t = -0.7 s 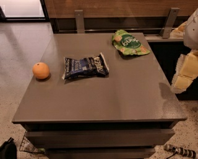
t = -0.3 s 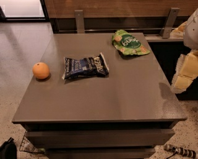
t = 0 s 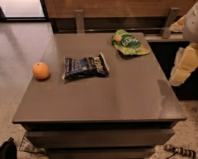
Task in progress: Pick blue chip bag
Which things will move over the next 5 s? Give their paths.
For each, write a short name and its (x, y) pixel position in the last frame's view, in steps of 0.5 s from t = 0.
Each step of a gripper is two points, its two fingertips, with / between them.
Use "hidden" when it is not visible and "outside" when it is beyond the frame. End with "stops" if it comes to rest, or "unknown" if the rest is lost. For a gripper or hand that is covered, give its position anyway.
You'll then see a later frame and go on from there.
blue chip bag: (86, 67) (86, 67) (86, 67) (86, 67) (86, 67) (86, 67) (86, 67) (85, 67) (84, 66) (83, 64) (83, 64)
robot gripper: (174, 84)/(170, 28) (151, 56)/(149, 10) (129, 48)/(131, 7) (112, 50)/(117, 14) (103, 56)/(110, 24) (97, 65)/(103, 36) (90, 74)/(95, 47) (86, 74)/(91, 53) (82, 74)/(86, 58) (80, 73)/(84, 63) (79, 73)/(83, 64)

